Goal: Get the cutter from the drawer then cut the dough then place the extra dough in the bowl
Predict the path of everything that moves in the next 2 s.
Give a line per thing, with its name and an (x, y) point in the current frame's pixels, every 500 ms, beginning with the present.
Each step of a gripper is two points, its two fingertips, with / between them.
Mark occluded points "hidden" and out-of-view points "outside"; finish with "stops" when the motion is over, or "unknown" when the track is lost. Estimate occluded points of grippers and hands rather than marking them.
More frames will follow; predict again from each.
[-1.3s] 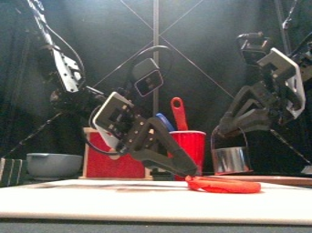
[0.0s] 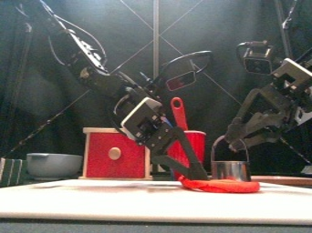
orange dough ring: (220, 185) (219, 185) (157, 164) (105, 135) (63, 112)
robot's left gripper: (188, 163)/(186, 163) (186, 161)/(184, 162) (137, 124)/(131, 120) (83, 96)/(76, 89) (65, 106)/(63, 103)
robot's right gripper: (227, 122)/(233, 135) (226, 112)/(231, 126) (226, 112)/(231, 127) (225, 115)/(231, 129) (217, 108)/(223, 124)

